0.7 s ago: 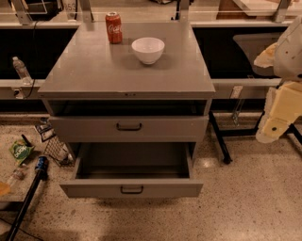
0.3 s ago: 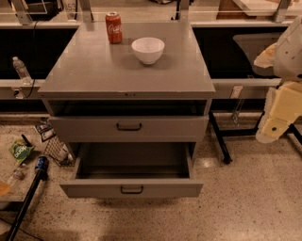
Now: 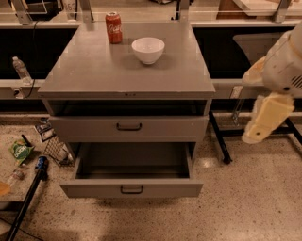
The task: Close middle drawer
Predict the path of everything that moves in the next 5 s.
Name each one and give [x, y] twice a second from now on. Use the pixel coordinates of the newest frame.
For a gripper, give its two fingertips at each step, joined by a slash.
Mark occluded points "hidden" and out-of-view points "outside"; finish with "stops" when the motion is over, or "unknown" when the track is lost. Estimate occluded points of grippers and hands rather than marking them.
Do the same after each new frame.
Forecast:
robot gripper: [244, 80]/[246, 140] [235, 92]/[236, 127] [220, 110]/[221, 131] [204, 130]/[204, 143] [187, 151]/[187, 156] [185, 153]/[185, 157] [183, 154]/[183, 158] [177, 171]/[177, 174] [172, 180]/[171, 184] [169, 187]/[169, 191] [163, 190]/[163, 193]

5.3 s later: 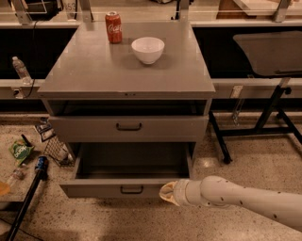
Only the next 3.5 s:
gray drawer with black handle: [132, 171] [132, 171] [132, 168] [133, 164] [133, 161] [133, 157] stops
robot gripper: [160, 191]/[160, 195] [161, 190]/[161, 194] [161, 186]/[161, 190] [163, 181]/[163, 184] [164, 176]/[164, 179] [165, 170]/[164, 174] [165, 172]/[164, 176] [165, 175]/[164, 178]

